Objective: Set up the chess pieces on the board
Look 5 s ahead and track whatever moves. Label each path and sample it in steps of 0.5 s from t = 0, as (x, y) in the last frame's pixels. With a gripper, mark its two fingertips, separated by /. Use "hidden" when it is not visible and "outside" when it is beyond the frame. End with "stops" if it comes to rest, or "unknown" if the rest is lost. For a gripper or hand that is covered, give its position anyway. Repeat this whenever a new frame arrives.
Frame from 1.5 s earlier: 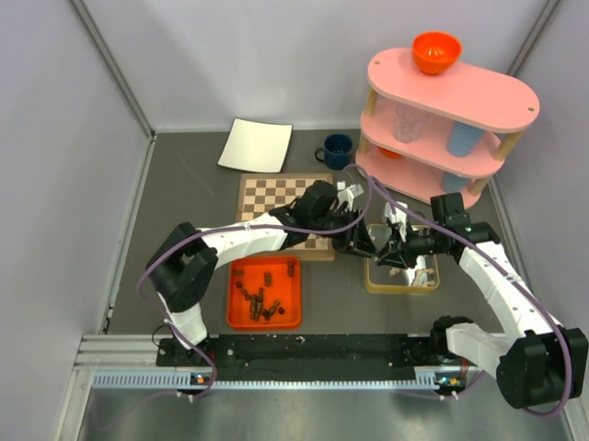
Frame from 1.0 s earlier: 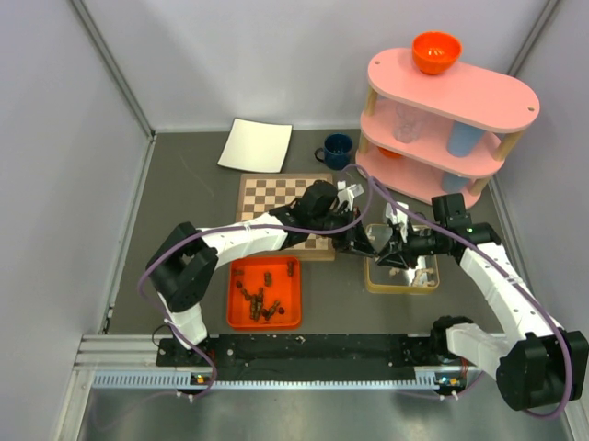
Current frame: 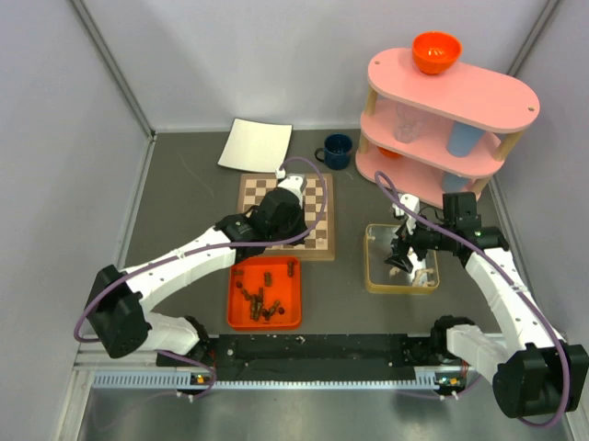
robot's left gripper: (306, 232)/(307, 232) (295, 230)/(295, 230) (296, 235)/(296, 235) (298, 236)/(298, 236) (298, 241)/(298, 241) (299, 241)/(300, 241) (297, 241)/(302, 242) (290, 242)/(303, 246) (285, 214)/(310, 222) (243, 201)/(274, 209) (228, 204)/(261, 216)
robot's right gripper: (385, 259)/(396, 234) (387, 256)/(400, 231) (387, 255)/(401, 230) (387, 255)/(401, 230) (387, 255)/(401, 230) (387, 255)/(401, 230) (387, 255)/(401, 230) (387, 255)/(401, 231) (392, 251)/(408, 227) (399, 239)/(422, 216) (399, 238)/(424, 218)

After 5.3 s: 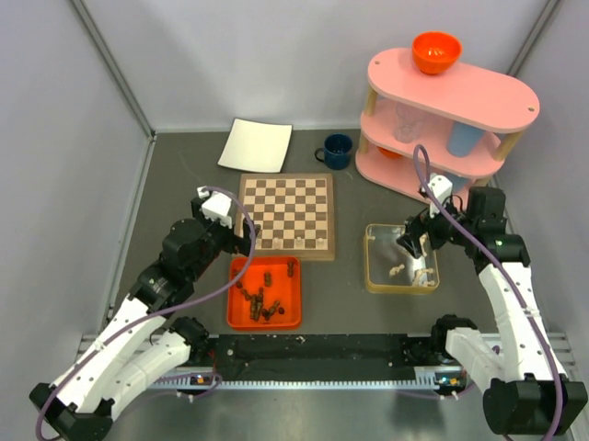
robot's right gripper: (398, 239)/(423, 219) (395, 250)/(417, 230) (395, 254)/(416, 235) (397, 260)/(417, 240) (398, 260)/(417, 240) (404, 260)/(423, 243) (414, 256)/(424, 248) (414, 257)/(419, 246) (419, 253)/(419, 247) (416, 249)/(415, 244) (404, 248)/(404, 246)

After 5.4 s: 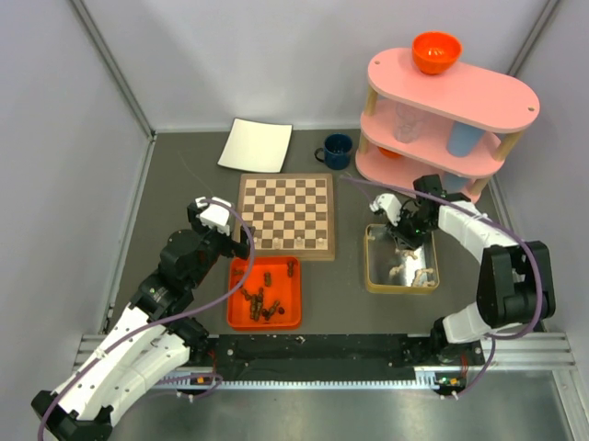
robot's right gripper: (399, 248)/(400, 245) (407, 248)/(417, 242) (407, 251)/(413, 249) (405, 251)/(413, 248) (404, 256)/(410, 253) (401, 264)/(410, 255) (408, 259)/(412, 254) (403, 262)/(411, 252) (409, 247)/(418, 238) (410, 255)/(413, 243) (412, 253)/(412, 252)

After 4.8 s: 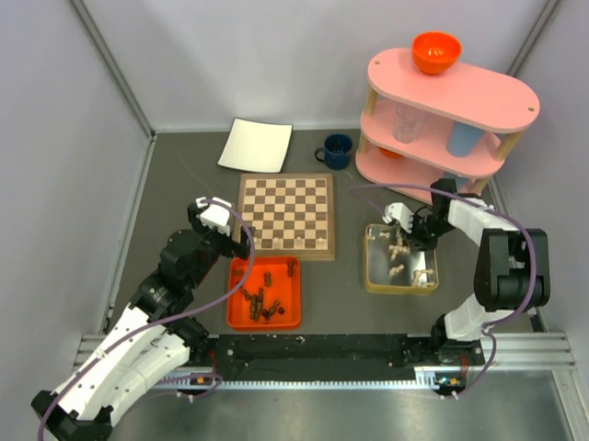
taller light wooden chess piece: (399, 249) (397, 251) (393, 245) (390, 249) (391, 253) (393, 254) (394, 255) (393, 255) stops
small light wooden pawn: (394, 254) (390, 254) (386, 248) (382, 252) (379, 254) (380, 256) (376, 266) (373, 275) stops
robot's left gripper: (221, 214)/(253, 227) (230, 216)/(260, 232) (302, 230)/(318, 244) (361, 233)/(367, 249) (388, 237)/(390, 245) (388, 247)/(388, 249) (384, 253)/(385, 255) (379, 253)/(383, 263) (382, 246)/(384, 262) (390, 248)/(391, 263) (389, 258)/(389, 259)
robot's right gripper: (412, 250)/(412, 249) (410, 253)/(410, 253) (405, 250)/(405, 250) (401, 254)/(401, 254) (399, 256)/(399, 256) (400, 256)/(400, 255) (401, 255)/(401, 255) (402, 255)/(402, 255) (398, 257)/(399, 257) stops

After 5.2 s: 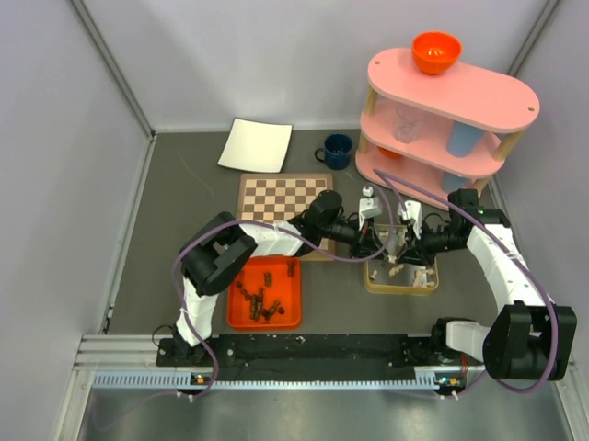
taller light wooden chess piece: (390, 258) (371, 252) (364, 236) (369, 234) (369, 233) (352, 231) (312, 224) (304, 227) (308, 235) (311, 239) (310, 241)
robot's left gripper: (389, 258)/(389, 258) (366, 249)/(367, 251) (359, 236)/(359, 237) (368, 233)/(369, 234) (370, 234)/(370, 235) (308, 204)/(324, 222) (210, 209)/(245, 219) (182, 219)/(219, 223) stops
robot's right gripper: (397, 260)/(397, 259) (392, 244)/(398, 225) (383, 236)/(382, 226) (373, 235)/(372, 231) (372, 232)/(372, 231) (362, 226)/(362, 225) (311, 219)/(311, 218) (301, 223)/(301, 222) (308, 234)/(308, 233) stops

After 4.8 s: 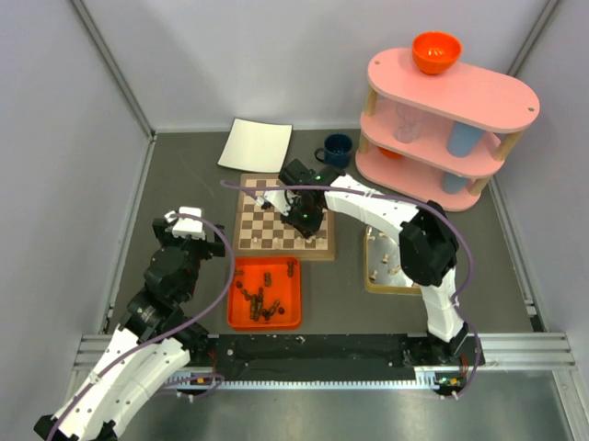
robot's left gripper: (182, 219)/(219, 223) (182, 219)/(219, 223) (182, 219)/(219, 223) (181, 219)/(219, 223) (181, 219)/(219, 222) (181, 219)/(219, 222) (186, 218)/(223, 224) (195, 212)/(230, 219) (258, 214)/(283, 228) (305, 232)/(329, 250) (279, 230)/(306, 249)
robot's right gripper: (306, 236)/(307, 235) (307, 238)/(307, 237) (308, 241)/(308, 239) (307, 241)/(308, 238) (308, 241)/(309, 237) (308, 240)/(311, 229) (311, 227)/(318, 206) (347, 223)/(356, 202) (392, 230)/(417, 206) (406, 236)/(425, 225) (394, 259)/(402, 245)

